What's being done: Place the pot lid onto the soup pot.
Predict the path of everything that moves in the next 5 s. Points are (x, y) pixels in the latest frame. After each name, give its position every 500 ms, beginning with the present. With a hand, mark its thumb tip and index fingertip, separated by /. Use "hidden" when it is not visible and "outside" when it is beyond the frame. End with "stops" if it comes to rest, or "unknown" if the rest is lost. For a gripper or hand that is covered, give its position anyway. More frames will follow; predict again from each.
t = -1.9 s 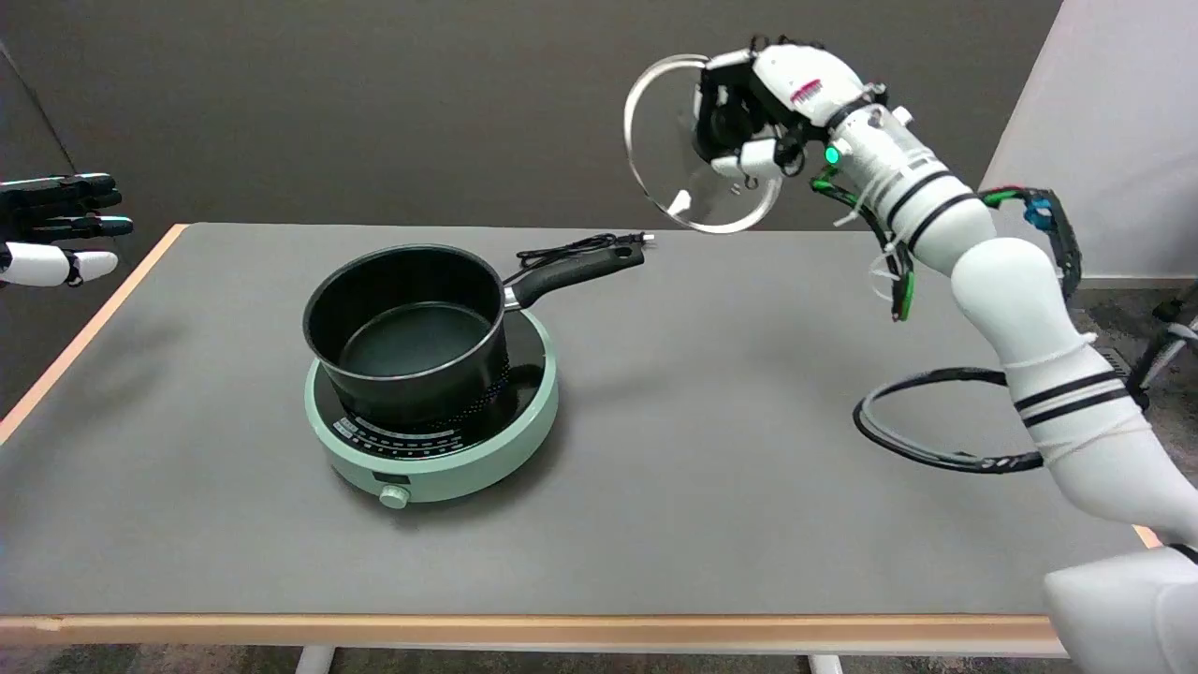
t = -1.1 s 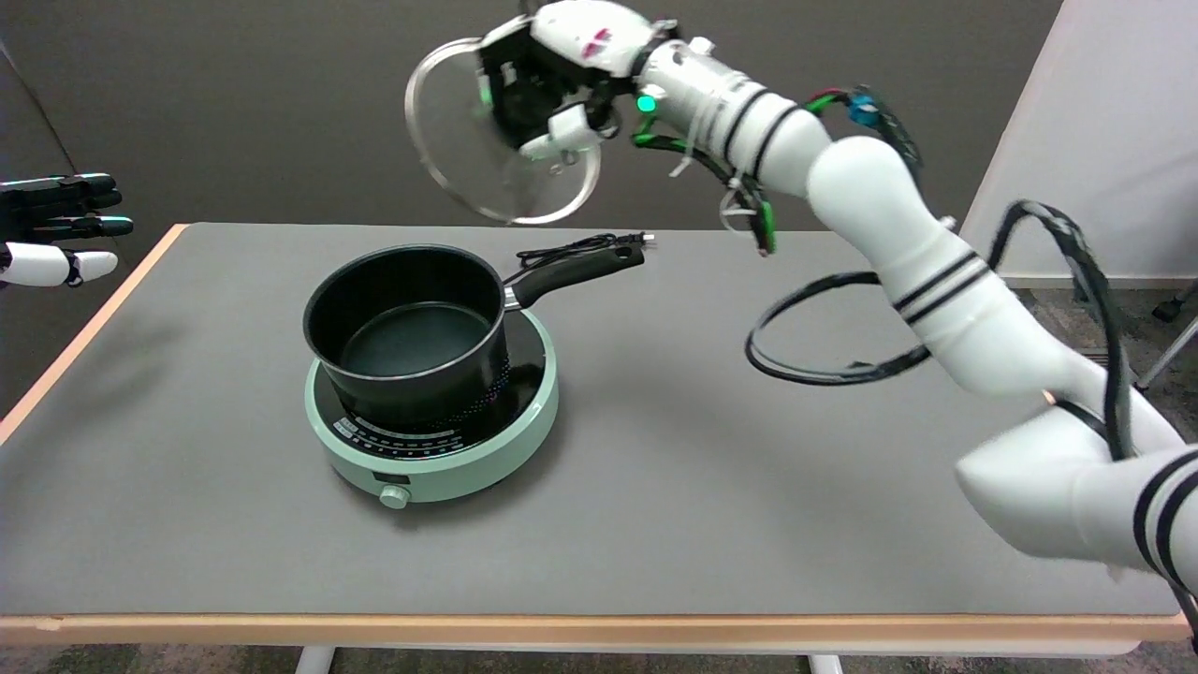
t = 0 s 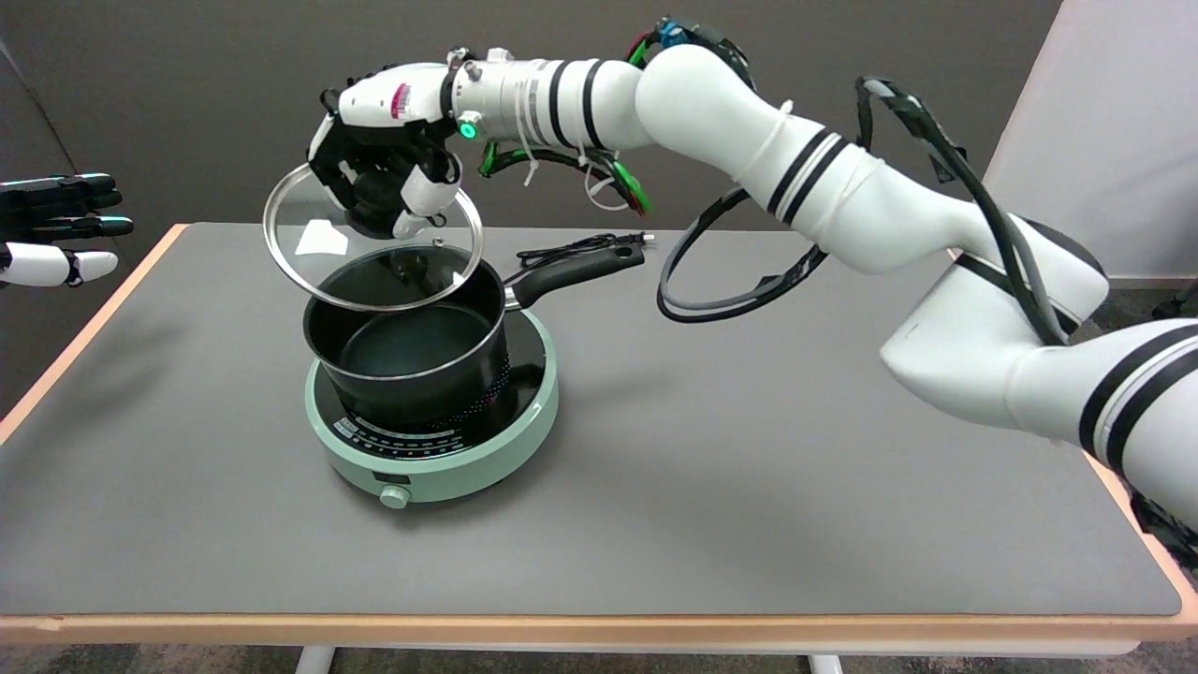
glass pot lid with black knob: (372, 232) (380, 251) (402, 281) (397, 289) (393, 296) (399, 305) stops
right robot hand: (401, 232)/(371, 225) (404, 249)/(376, 245) (425, 270)/(395, 268) (421, 277)/(390, 273) (416, 285)/(384, 279) (417, 298)/(386, 290) (414, 300)/(384, 292) (416, 302)/(384, 293) (418, 302)/(388, 295) (421, 297)/(390, 291) (424, 292)/(392, 288)

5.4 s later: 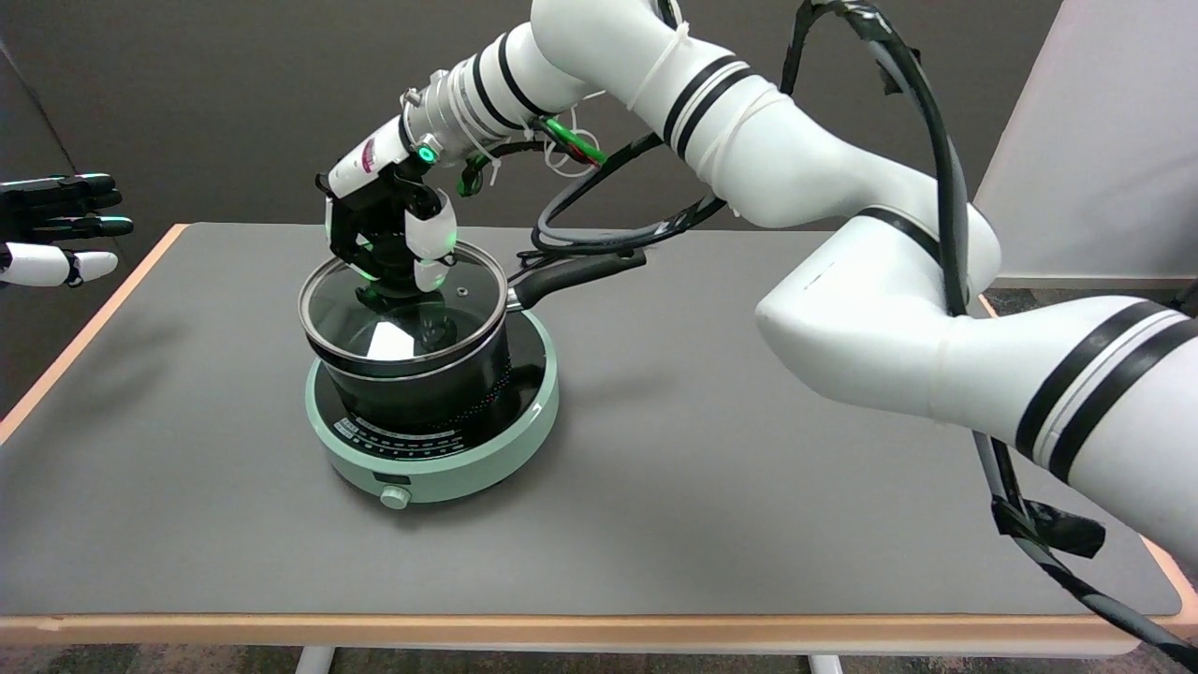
right robot hand: (427, 288)/(393, 285) (421, 294)/(387, 288) (417, 300)/(384, 292) (419, 301)/(385, 293) (422, 300)/(388, 293) (425, 300)/(392, 292) (422, 296)/(381, 285) (414, 290)/(362, 274) (406, 284)/(343, 263) (471, 209)/(424, 191) (555, 116)/(531, 104)

